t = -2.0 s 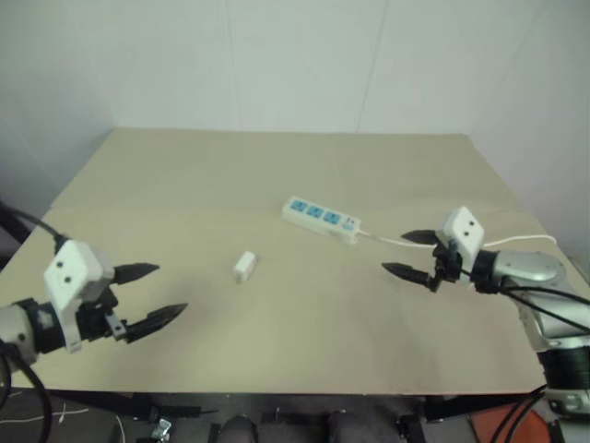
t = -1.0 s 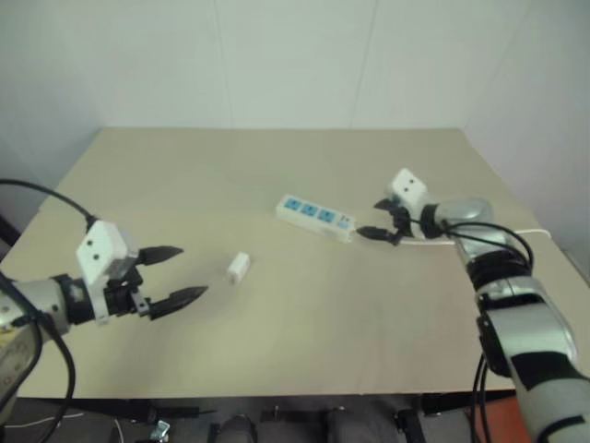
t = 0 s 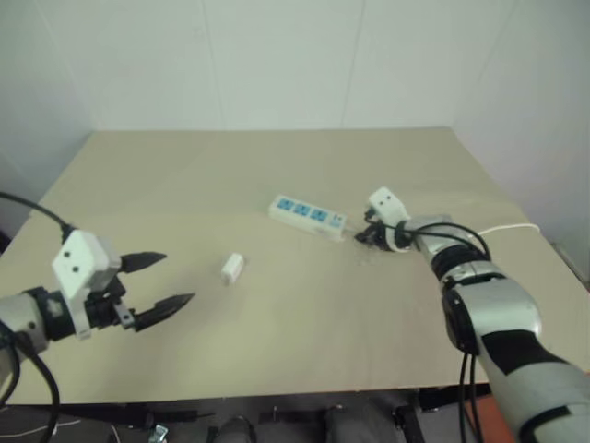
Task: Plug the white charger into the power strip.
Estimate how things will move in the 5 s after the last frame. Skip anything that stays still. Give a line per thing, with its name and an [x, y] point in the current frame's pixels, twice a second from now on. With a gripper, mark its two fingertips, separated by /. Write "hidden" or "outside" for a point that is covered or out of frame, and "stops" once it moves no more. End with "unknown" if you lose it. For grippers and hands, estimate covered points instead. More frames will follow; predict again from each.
white power strip with blue sockets: [307, 217] [308, 212] [312, 250] [325, 255] [325, 255] [325, 255] [327, 255] [329, 256] [327, 255] [325, 254] [322, 256]
left gripper: [168, 256]/[195, 293] [165, 255]/[192, 293] [182, 251]/[206, 291] [192, 250]/[214, 289] [194, 251]/[214, 291] [192, 246]/[212, 289] [188, 252]/[212, 294] [187, 258]/[214, 299] stops
right gripper: [364, 220]/[354, 237] [358, 234]/[350, 239] [366, 272]/[363, 277] [384, 269]/[372, 287] [360, 244]/[343, 267] [349, 245]/[331, 268] [351, 245]/[334, 268] [355, 246]/[337, 269] [356, 248]/[337, 271] [353, 248]/[332, 271] [348, 252]/[328, 273]

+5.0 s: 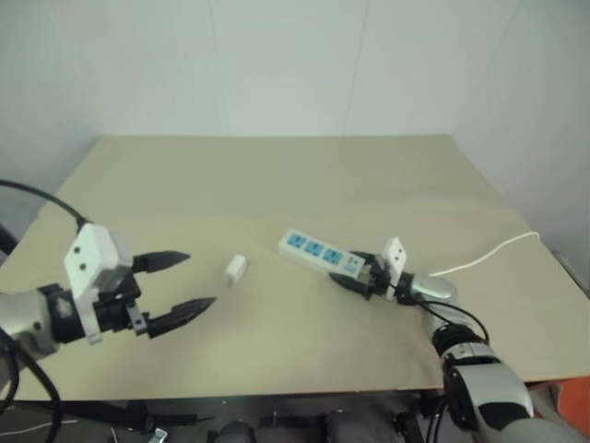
white power strip with blue sockets: [322, 256] [317, 265] [319, 285] [317, 301] [310, 308] [309, 307] [309, 305] [310, 304] stops
white charger: [235, 269] [233, 270] [236, 268] [237, 266] [236, 266] [235, 266] [236, 266] [236, 266] [237, 266] [215, 264] [212, 293]
left gripper: [191, 256]/[217, 297] [187, 237]/[214, 276] [179, 203]/[211, 232] [194, 175]/[224, 199] [216, 183]/[245, 202] [220, 228]/[257, 226] [215, 247]/[253, 248] [217, 264]/[252, 265] [225, 263]/[248, 265] [206, 258]/[226, 262] [203, 284]/[222, 291]
right gripper: [348, 252]/[328, 273] [343, 256]/[327, 283] [344, 270]/[337, 304] [341, 281]/[338, 318] [334, 287]/[331, 325] [333, 287]/[330, 325] [334, 287]/[329, 325] stops

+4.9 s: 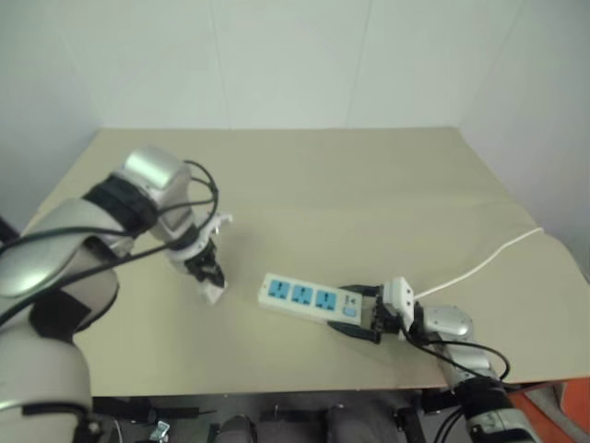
white charger: [213, 288] [206, 307] [200, 303] [199, 302] [199, 302] [200, 301] [205, 295] [215, 282] [239, 223] [277, 205] [298, 235]
left gripper: [205, 280]/[223, 286] [197, 297]/[217, 305] [191, 297]/[211, 305] [186, 296]/[218, 308] [192, 293]/[225, 308] [197, 289]/[224, 302] [204, 282]/[225, 292] [215, 266]/[232, 276] [239, 204]/[255, 210] [281, 185]/[292, 193] [307, 217]/[313, 227]

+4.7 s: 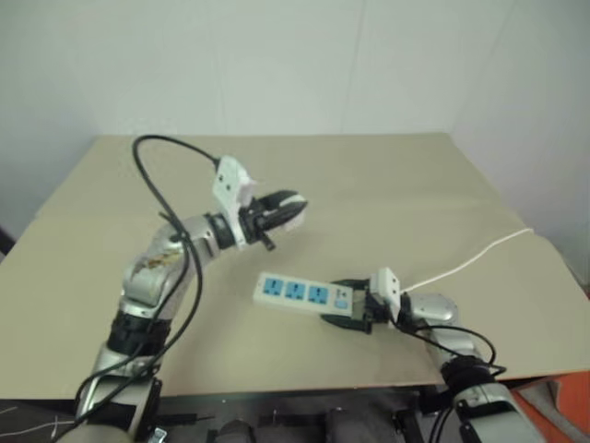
white power strip with blue sockets: [303, 295] [301, 296] [300, 297] [296, 300] [281, 310] [272, 316] stops
white charger: [292, 212] [302, 250] [310, 280] [310, 282] [302, 282] [297, 284] [293, 295] [290, 302] [288, 303] [288, 307] [287, 308]
left gripper: [299, 193]/[308, 202] [312, 233]/[317, 244] [323, 265]/[324, 279] [323, 266]/[323, 282] [316, 266]/[317, 283] [310, 268]/[311, 286] [306, 280]/[307, 297] [304, 287]/[304, 304] [301, 289]/[302, 305] [301, 293]/[301, 308] [300, 294]/[301, 310]
right gripper: [329, 281]/[320, 315] [328, 281]/[317, 314] [326, 281]/[316, 315] [322, 284]/[315, 320] [306, 289]/[302, 326] [298, 293]/[294, 331] stops

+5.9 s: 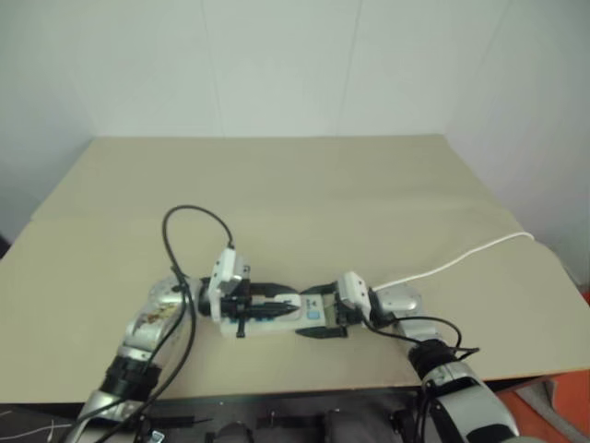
white charger: [287, 306] [286, 307] [286, 307] [289, 305] [290, 303] [291, 301] [291, 300] [291, 298] [288, 292] [291, 293] [293, 304]
left gripper: [299, 293]/[301, 308] [297, 293]/[299, 308] [297, 293]/[299, 308] [301, 290]/[301, 305] [302, 289]/[302, 303] [302, 287]/[302, 301] [302, 285]/[302, 299] [302, 282]/[302, 297] [298, 277]/[299, 291] [301, 277]/[302, 291] [304, 287]/[305, 302]

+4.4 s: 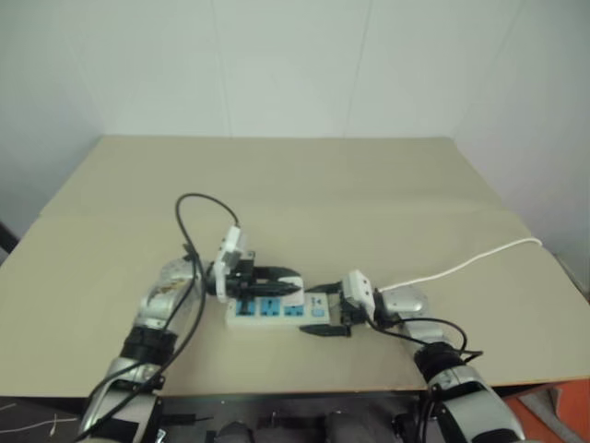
white charger: [290, 291] [293, 304] [294, 304] [295, 305] [295, 307] [295, 307] [296, 308] [296, 308] [294, 307] [300, 304] [302, 299]
left gripper: [301, 275]/[301, 288] [304, 287]/[305, 302] [305, 289]/[306, 304] [306, 291]/[307, 305] [306, 293]/[307, 307] [306, 293]/[307, 308] [307, 295]/[308, 309] [304, 294]/[307, 313] [296, 292]/[299, 328] [255, 276]/[258, 317] [209, 277]/[224, 315]
right gripper: [304, 291]/[299, 328] [304, 291]/[299, 328] [305, 291]/[300, 328] [306, 291]/[301, 328] [307, 292]/[301, 328] [307, 293]/[301, 329] [307, 293]/[301, 330] [306, 294]/[301, 330] [303, 293]/[299, 330] [309, 289]/[308, 328] [384, 264]/[382, 301]

